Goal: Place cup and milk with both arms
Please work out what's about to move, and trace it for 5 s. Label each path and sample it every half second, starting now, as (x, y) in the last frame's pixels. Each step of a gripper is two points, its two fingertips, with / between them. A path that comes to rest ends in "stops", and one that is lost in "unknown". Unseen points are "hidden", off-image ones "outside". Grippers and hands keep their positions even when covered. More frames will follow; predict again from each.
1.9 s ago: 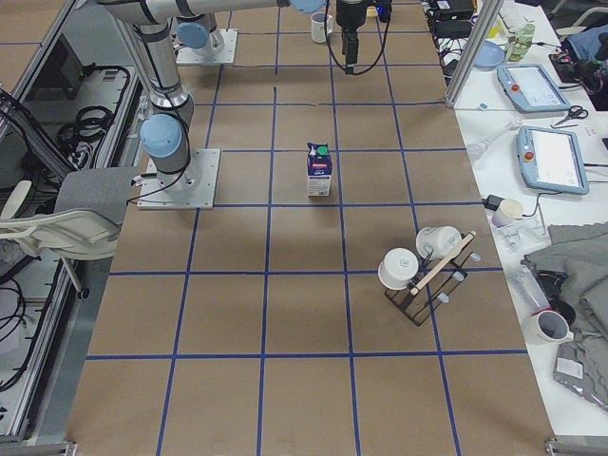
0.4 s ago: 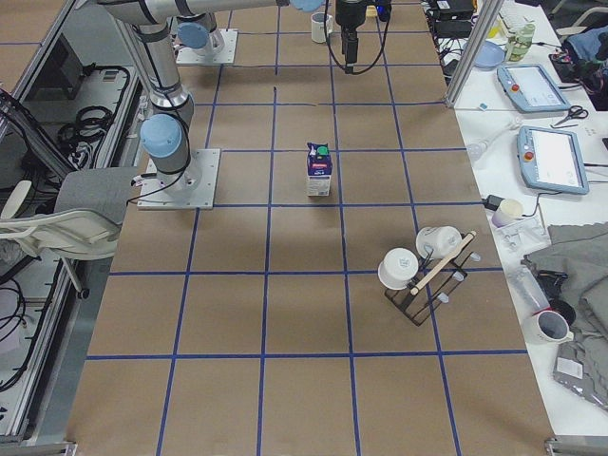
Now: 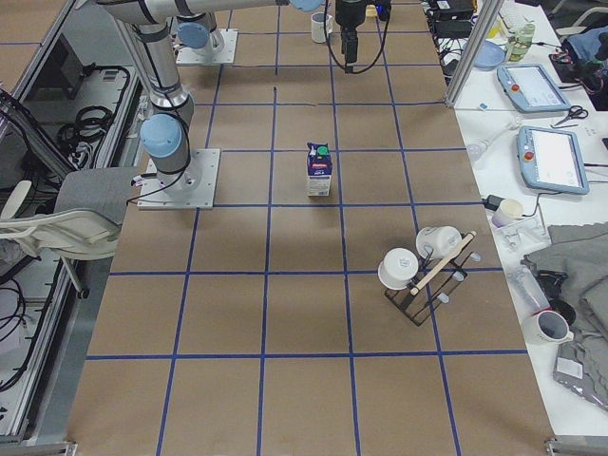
white cup: (321, 28) (321, 28) (321, 28) (321, 28) (321, 28) (322, 29) (325, 35) (329, 41) (340, 55) (355, 73) (364, 86)
robot's left gripper: outside outside outside (322, 4)/(324, 14) (319, 25)/(321, 34) (320, 32)/(321, 36) (326, 29)/(326, 29) (334, 37)/(335, 37) (336, 61)/(337, 62) (361, 74)/(361, 74) (369, 87)/(369, 88)

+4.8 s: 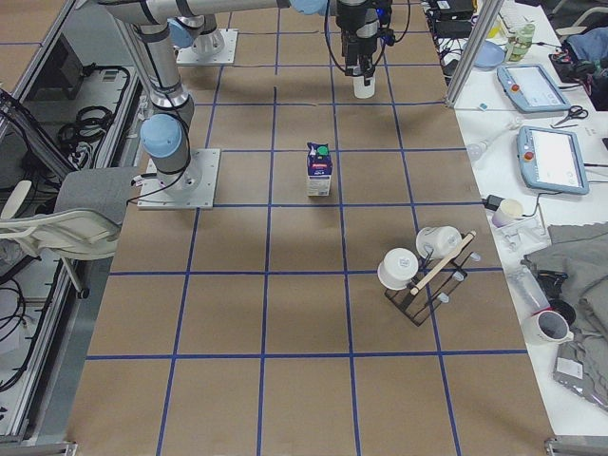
blue and white milk carton: (319, 170) (319, 170) (319, 170) (319, 170) (319, 170) (321, 170) (325, 169) (328, 168) (348, 150) (375, 125) (368, 109)
robot's left gripper: (368, 83)/(369, 84) (369, 90)/(370, 91) (372, 77)/(375, 82) (366, 28)/(370, 39) outside outside stops
robot's right gripper: (346, 58)/(349, 75) (348, 58)/(350, 76) (352, 79)/(354, 97) (349, 111)/(352, 131) (327, 139)/(330, 158) (319, 144)/(322, 163) (317, 148)/(320, 163) (321, 150)/(322, 158) (348, 131)/(350, 139) (372, 105)/(374, 112) (368, 85)/(367, 92)

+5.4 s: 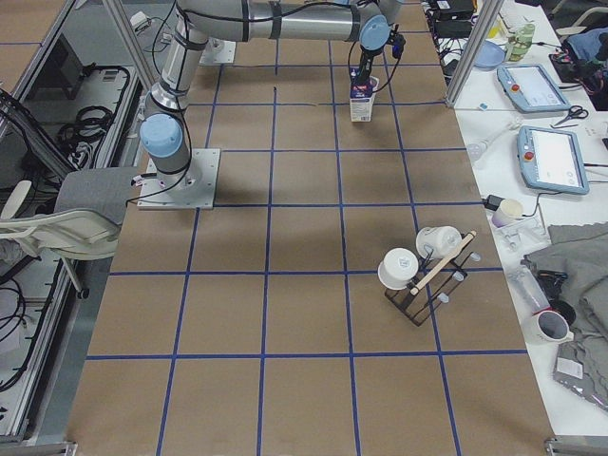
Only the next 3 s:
robot's right gripper: (359, 78)/(359, 84) (357, 79)/(357, 86) (359, 80)/(358, 88) (369, 61)/(368, 78) (357, 34)/(358, 51) (325, 37)/(326, 55) (324, 43)/(323, 62)

